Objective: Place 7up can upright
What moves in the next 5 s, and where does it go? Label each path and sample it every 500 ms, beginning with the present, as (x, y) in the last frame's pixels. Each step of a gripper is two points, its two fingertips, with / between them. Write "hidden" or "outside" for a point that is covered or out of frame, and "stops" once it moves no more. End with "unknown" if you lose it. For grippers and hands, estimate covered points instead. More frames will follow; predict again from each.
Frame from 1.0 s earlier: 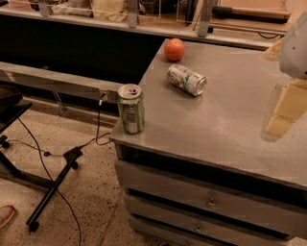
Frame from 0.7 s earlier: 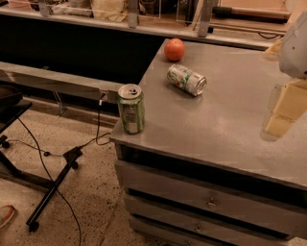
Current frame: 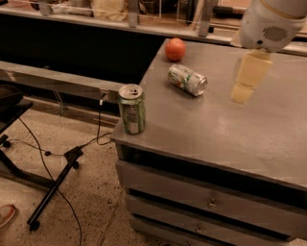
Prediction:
white and green 7up can: (187, 80) (187, 80) (187, 80) (187, 80) (187, 80) (187, 80) (187, 80) (186, 80) (186, 81) (191, 73) (201, 58)
robot gripper with yellow fingers: (236, 104)/(232, 44) (205, 90)/(209, 41) (187, 85)/(197, 43) (175, 84)/(191, 46) (165, 83)/(187, 50) (159, 83)/(184, 55) (162, 88)/(186, 62) (164, 91)/(185, 67) (167, 89)/(179, 69) (173, 81)/(182, 62) (179, 65)/(189, 46)

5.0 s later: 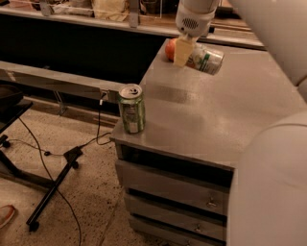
white and green 7up can: (201, 58) (201, 56) (194, 57) (198, 56) (201, 54) (203, 53) (202, 56) (199, 62) (191, 71) (189, 74) (188, 74)
robot gripper with yellow fingers: (179, 65)/(189, 46) (178, 63)/(188, 44) (173, 64)/(182, 45) (180, 58)/(187, 40) (188, 53)/(192, 35) (193, 49)/(194, 31) (191, 51)/(195, 34) (189, 56)/(195, 40) (181, 64)/(189, 49) (180, 66)/(188, 52) (178, 66)/(187, 52)

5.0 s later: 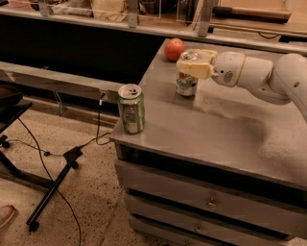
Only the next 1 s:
robot gripper with yellow fingers: (178, 66)/(187, 52) (179, 70)/(194, 46) (179, 74)/(202, 40)

